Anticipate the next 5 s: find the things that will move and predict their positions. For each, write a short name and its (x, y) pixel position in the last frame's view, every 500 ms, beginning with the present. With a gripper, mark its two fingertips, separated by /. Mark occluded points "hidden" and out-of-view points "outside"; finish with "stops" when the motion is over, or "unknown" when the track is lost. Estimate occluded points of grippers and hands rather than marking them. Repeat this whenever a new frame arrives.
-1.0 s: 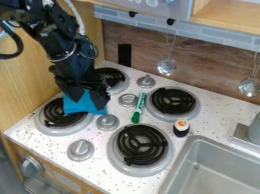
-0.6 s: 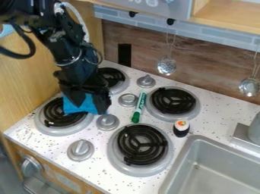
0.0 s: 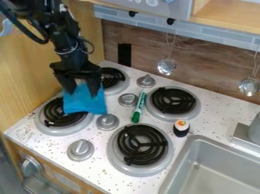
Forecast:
blue cloth: (84, 98) (84, 98) (84, 98) (85, 98) (85, 98) (85, 96) (82, 94) (83, 89) (88, 95) (100, 117) (117, 146)
black robot gripper: (71, 94)/(94, 96) (68, 93)/(90, 95) (64, 94)/(85, 96) (64, 99)/(85, 101) (67, 103)/(84, 105) (71, 101)/(82, 103) (71, 96)/(79, 98) (71, 91)/(79, 93) (74, 96)/(82, 99) (82, 118)/(91, 122) (99, 147)/(107, 151)

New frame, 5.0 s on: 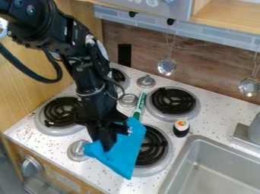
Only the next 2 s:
blue cloth: (117, 146) (123, 157) (135, 171) (142, 180) (146, 184)
black robot gripper: (99, 147)/(107, 151) (105, 158)/(113, 162) (117, 172)/(124, 177) (123, 182)/(131, 186) (125, 189)/(136, 192)

